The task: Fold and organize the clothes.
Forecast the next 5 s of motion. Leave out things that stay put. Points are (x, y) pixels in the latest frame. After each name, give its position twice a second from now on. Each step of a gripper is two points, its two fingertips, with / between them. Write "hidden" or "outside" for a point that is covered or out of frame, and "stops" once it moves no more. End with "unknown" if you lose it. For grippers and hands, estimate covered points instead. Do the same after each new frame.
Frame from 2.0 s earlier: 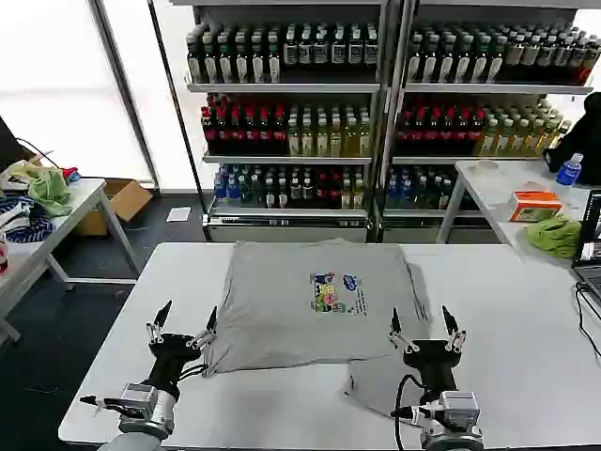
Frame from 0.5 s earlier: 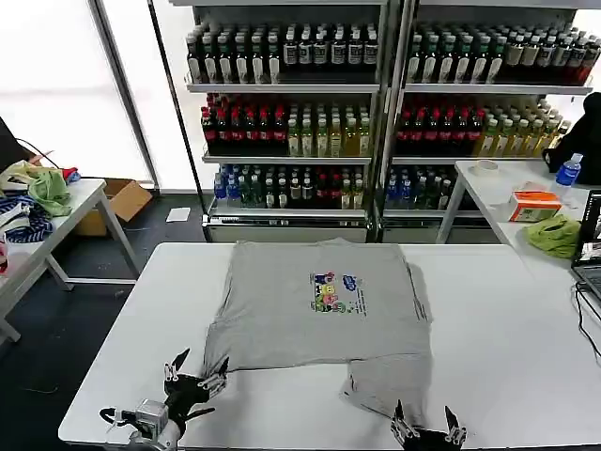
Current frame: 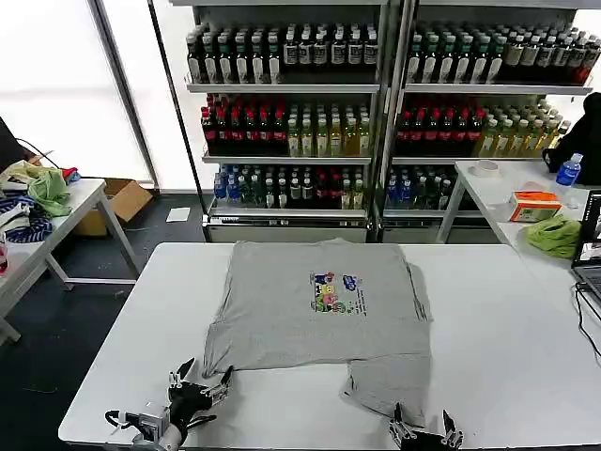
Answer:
gray printed T-shirt: (324, 315) (324, 315) (321, 317) (321, 314) (320, 304) (319, 287) (318, 282) stops
robot's left gripper: (205, 359)/(224, 363) (212, 367)/(213, 367) (215, 373)/(216, 373) (221, 358)/(221, 358) (219, 323)/(219, 323) (228, 296)/(228, 296) (231, 284)/(231, 284) (212, 280)/(240, 282) (206, 285)/(234, 287) (202, 290)/(232, 293) (193, 295)/(223, 298)
robot's right gripper: (400, 402)/(437, 407) (413, 411)/(413, 411) (412, 405)/(412, 405) (415, 363)/(415, 363) (417, 311)/(417, 311) (414, 277)/(414, 277) (404, 258)/(404, 258) (382, 262)/(412, 262) (379, 271)/(409, 274) (399, 290)/(431, 293) (407, 297)/(440, 299)

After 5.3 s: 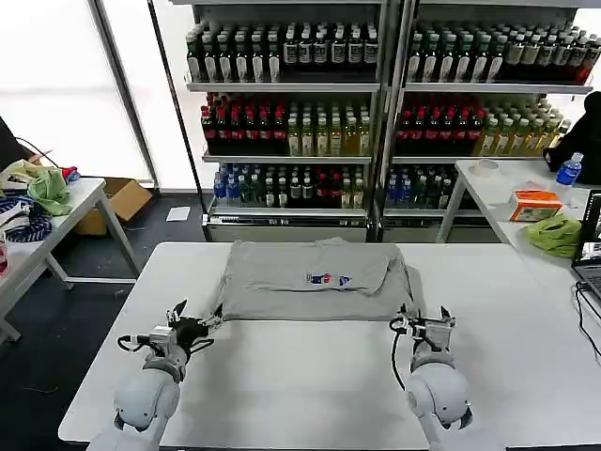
gray printed T-shirt: (318, 281) (318, 281) (318, 282) (317, 284) (316, 288) (316, 300) (317, 332) (319, 343) (321, 355) stops
robot's left gripper: (191, 300)/(221, 303) (195, 306)/(224, 309) (216, 310)/(217, 310) (222, 317)/(222, 317) (217, 318)/(217, 318) (204, 325)/(204, 325) (200, 356)/(200, 356) (199, 390)/(199, 390) (178, 394)/(216, 400) (172, 350)/(211, 356) (186, 303)/(221, 314)
robot's right gripper: (406, 305)/(437, 308) (402, 316)/(432, 319) (411, 324)/(411, 324) (412, 329)/(412, 329) (413, 328)/(413, 328) (421, 345)/(421, 345) (430, 383)/(430, 383) (428, 398)/(451, 400) (431, 402)/(473, 407) (453, 354)/(496, 363) (427, 290)/(463, 289)

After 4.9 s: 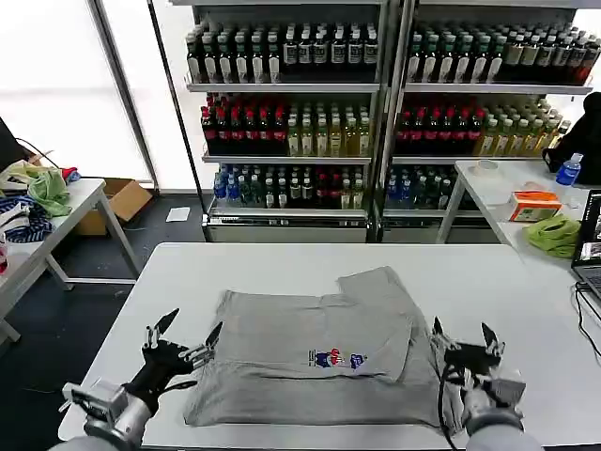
robot's left gripper: (182, 311)/(219, 322) (201, 275)/(231, 285) (201, 267)/(228, 274) (194, 271)/(221, 277) (203, 280)/(229, 287) (205, 282)/(232, 290) (225, 295)/(226, 295) (229, 299)/(229, 299) (227, 295)/(227, 295) (223, 282)/(223, 282) (216, 284)/(216, 284)
robot's right gripper: (433, 301)/(471, 303) (410, 253)/(441, 247) (403, 242)/(429, 233) (388, 252)/(413, 243) (374, 268)/(398, 261) (368, 279)/(392, 273) (372, 284)/(389, 280) (381, 287)/(381, 287) (380, 283)/(380, 283) (385, 260)/(385, 260) (395, 262)/(395, 262)

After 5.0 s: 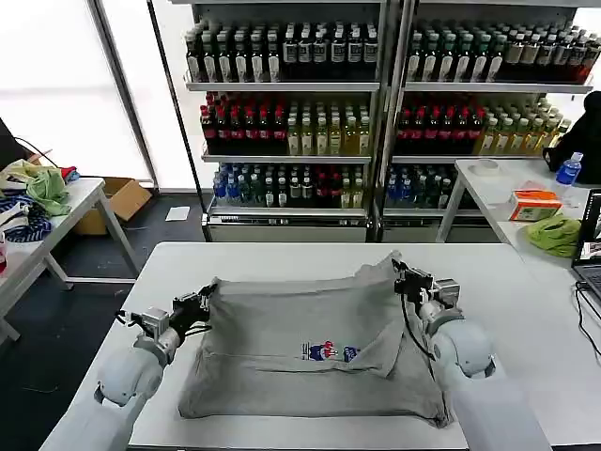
gray printed T-shirt: (316, 347) (313, 360) (312, 370) (315, 375) (315, 375) (315, 375) (315, 375) (315, 375) (304, 373) (241, 364) (152, 352)
robot's left gripper: (216, 284)/(216, 284) (208, 303)/(208, 303) (211, 333)/(211, 333) (199, 335)/(227, 347) (196, 322)/(226, 334) (191, 323)/(222, 329) (196, 341)/(227, 343) (212, 353)/(212, 353) (211, 355)/(211, 355) (151, 333)/(151, 333) (26, 298)/(26, 298)
robot's right gripper: (395, 262)/(395, 262) (403, 294)/(403, 294) (412, 331)/(412, 331) (411, 352)/(421, 351) (409, 350)/(443, 347) (429, 318)/(466, 317) (435, 307)/(473, 306) (436, 303)/(475, 302) (440, 298)/(478, 296) (443, 290)/(482, 289) (446, 288)/(485, 288)

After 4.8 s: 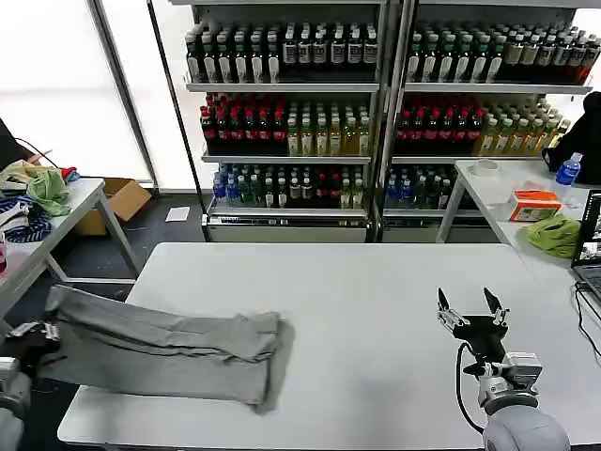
gray printed T-shirt: (160, 352) (141, 352) (167, 357) (175, 356) (183, 356) stops
robot's left gripper: (61, 308)/(61, 308) (46, 302)/(46, 302) (136, 316)/(136, 316) (198, 319)/(198, 319) (217, 321)/(247, 337) (237, 332)/(267, 345) (188, 296)/(221, 301) (113, 303)/(147, 303) (105, 325)/(138, 321) (115, 332)/(146, 328) (131, 337)/(158, 333)
robot's right gripper: (444, 287)/(483, 287) (452, 293)/(492, 294) (456, 302)/(497, 305) (456, 313)/(498, 316) (452, 317)/(493, 320) (446, 317)/(486, 320) (434, 311)/(472, 312) (431, 304)/(469, 304) (430, 305)/(468, 306) (430, 309)/(468, 309) (428, 312)/(466, 312)

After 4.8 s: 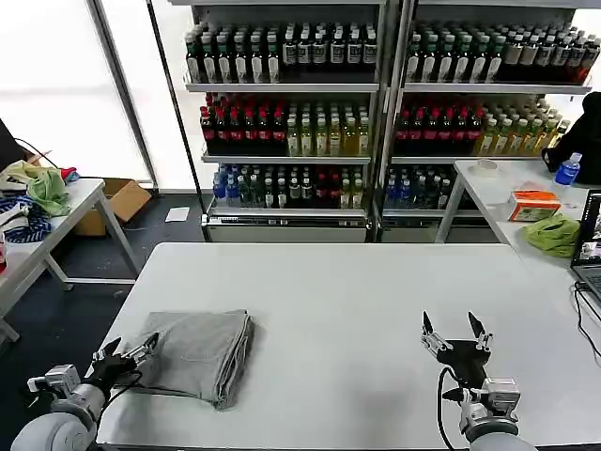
gray printed T-shirt: (185, 356) (187, 356) (185, 356) (139, 343) (99, 330) (146, 324) (244, 338) (280, 335) (285, 336) stops
robot's left gripper: (123, 336)/(154, 331) (147, 339)/(147, 339) (147, 341)/(147, 341) (98, 321)/(98, 321) (56, 298)/(56, 298) (164, 299)/(164, 299) (288, 316)/(288, 316) (313, 297)/(344, 309) (291, 279)/(322, 286) (227, 273)/(259, 275) (180, 276)/(214, 275)
robot's right gripper: (428, 311)/(466, 311) (428, 311)/(466, 311) (428, 308)/(466, 308) (425, 304)/(462, 304) (425, 304)/(463, 303) (433, 314)/(470, 315) (437, 327)/(474, 330) (426, 326)/(462, 329) (391, 316)/(424, 318) (348, 315)/(377, 319) (327, 322)/(354, 326)

